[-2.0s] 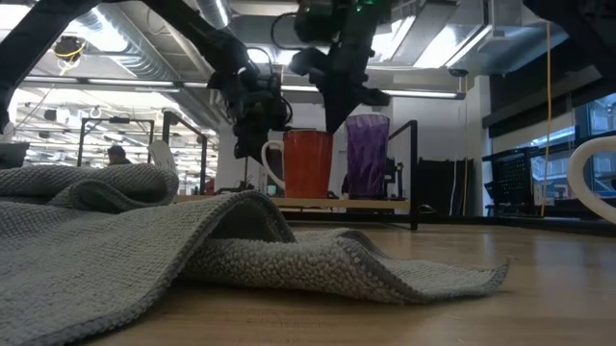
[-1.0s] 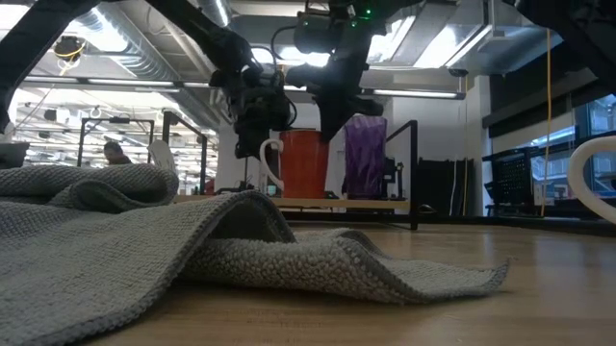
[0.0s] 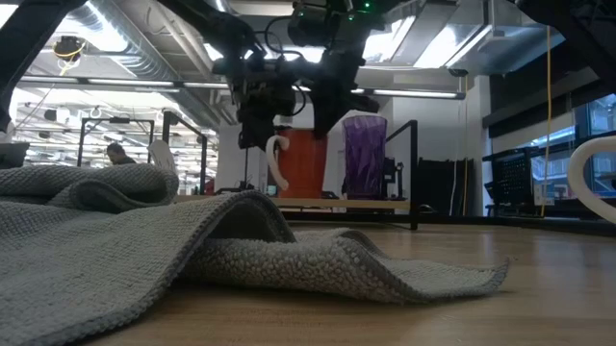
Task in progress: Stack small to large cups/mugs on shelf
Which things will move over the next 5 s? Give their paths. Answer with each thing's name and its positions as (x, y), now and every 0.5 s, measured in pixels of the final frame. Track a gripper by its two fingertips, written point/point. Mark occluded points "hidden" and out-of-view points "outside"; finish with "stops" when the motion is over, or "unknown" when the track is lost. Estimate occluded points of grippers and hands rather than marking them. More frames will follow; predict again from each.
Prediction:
red mug with white handle: (300, 163) (299, 163) (298, 163) (297, 163) (297, 163) (301, 163) (308, 164) (311, 164) (316, 164) stops
robot's left gripper: (271, 153)/(272, 150) (269, 153)/(270, 150) (271, 136)/(272, 133) (273, 135)/(274, 133) (255, 144)/(256, 140) (269, 156)/(270, 152) (289, 152)/(290, 148) (295, 151)/(296, 147) (302, 149)/(303, 145) stops
robot's right gripper: (317, 139)/(317, 139) (317, 138)/(317, 138) (300, 113)/(300, 113) (292, 102)/(293, 103) (292, 97)/(293, 98) (303, 98)/(304, 99) (306, 100)/(307, 101) (317, 72)/(318, 72) (326, 54)/(327, 54) (328, 54)/(329, 55) (337, 58)/(338, 58)

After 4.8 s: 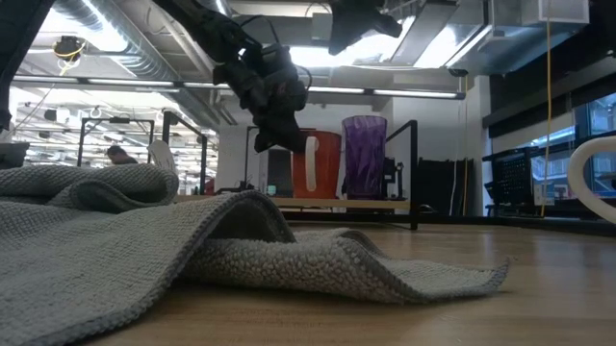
robot's left gripper: (301, 152)/(302, 148) (306, 150)/(308, 147) (302, 151)/(303, 148) (302, 152)/(303, 149) (287, 136)/(289, 133) (276, 124)/(278, 121) (273, 127)/(275, 124) (271, 129)/(273, 126) (271, 129)/(273, 126) (269, 130)/(271, 127) (266, 117)/(268, 113)
robot's right gripper: (331, 56)/(332, 56) (345, 51)/(346, 51) (356, 49)/(357, 49) (364, 48)/(365, 48) (370, 58)/(371, 58) (373, 86)/(374, 86) (358, 126)/(358, 127) (360, 138)/(361, 139) (363, 139)/(364, 139) (366, 140)/(366, 140) (377, 91)/(377, 91)

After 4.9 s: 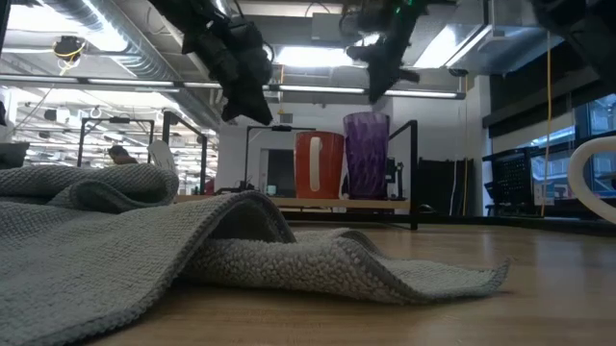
yellow and white mug: (593, 180) (593, 180) (593, 180) (593, 180) (593, 180) (593, 180) (593, 180) (593, 180) (593, 180) (588, 179) (576, 176)
robot's left gripper: (268, 123)/(270, 120) (257, 73)/(258, 68) (212, 50)/(211, 43) (202, 50)/(200, 43) (206, 54)/(205, 49) stops
robot's right gripper: (368, 102)/(369, 102) (394, 17)/(395, 18) outside outside outside outside outside outside outside outside outside

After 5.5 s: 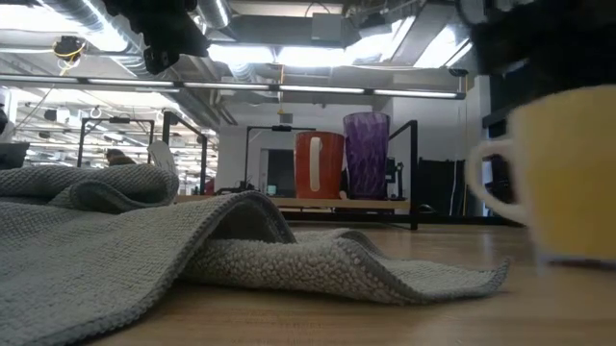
yellow and white mug: (563, 173) (477, 177) (464, 187) (451, 188) (450, 188) (449, 189) (442, 191) (442, 191) (442, 191) (446, 191) (471, 189)
robot's right gripper: (578, 149)/(577, 150) (474, 158)/(473, 159) (451, 157)/(450, 158) (450, 150)/(449, 153) (444, 151)/(443, 154) (463, 161)/(462, 162) (452, 152)/(452, 153) (425, 131)/(427, 134) (402, 157)/(402, 157) (401, 171)/(401, 171) (414, 165)/(414, 165)

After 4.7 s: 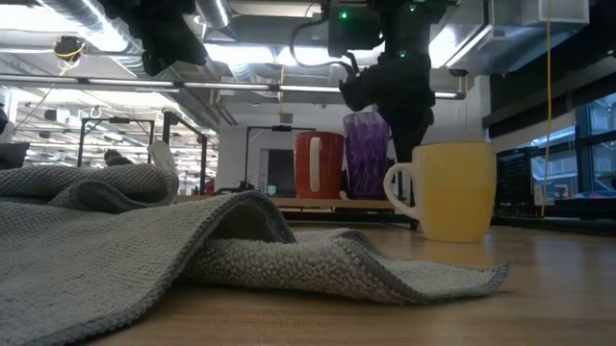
yellow and white mug: (449, 190) (486, 188) (487, 188) (487, 188) (487, 188) (484, 188) (471, 188) (442, 183) (390, 170) (361, 169) (348, 177)
robot's left gripper: (204, 64)/(205, 59) (204, 64)/(205, 59) (204, 64)/(205, 59) (203, 62)/(203, 57) (202, 62)/(202, 57) (194, 70)/(194, 65) (193, 71)/(193, 67) (193, 71)/(193, 67) (194, 71)/(194, 67) stops
robot's right gripper: (404, 169)/(404, 169) (429, 159)/(430, 160) (464, 122)/(465, 122) (523, 70)/(529, 72) (542, 110)/(585, 110) (523, 149)/(560, 150) (522, 159)/(529, 159) (479, 160)/(484, 161) (419, 155)/(423, 157) (401, 167)/(405, 168) (373, 149)/(377, 152)

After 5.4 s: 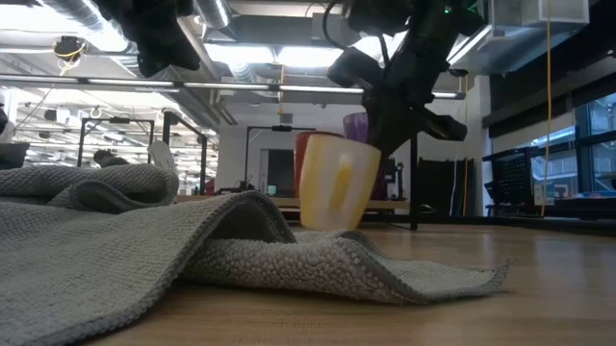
robot's left gripper: (198, 69)/(198, 64) (199, 70)/(199, 65) (199, 70)/(199, 65) (226, 67)/(224, 62) (276, 87)/(272, 85) (300, 102)/(293, 102) (320, 100)/(315, 103) (309, 103)/(305, 105) (302, 110)/(291, 115) (300, 119)/(283, 125) (301, 149)/(283, 155)
robot's right gripper: (367, 163)/(372, 166) (360, 160)/(364, 163) (349, 154)/(364, 163) (351, 123)/(366, 132) (387, 51)/(402, 59) (432, 14)/(448, 22) (441, 6)/(457, 15) outside/(466, 9) outside/(463, 9) stops

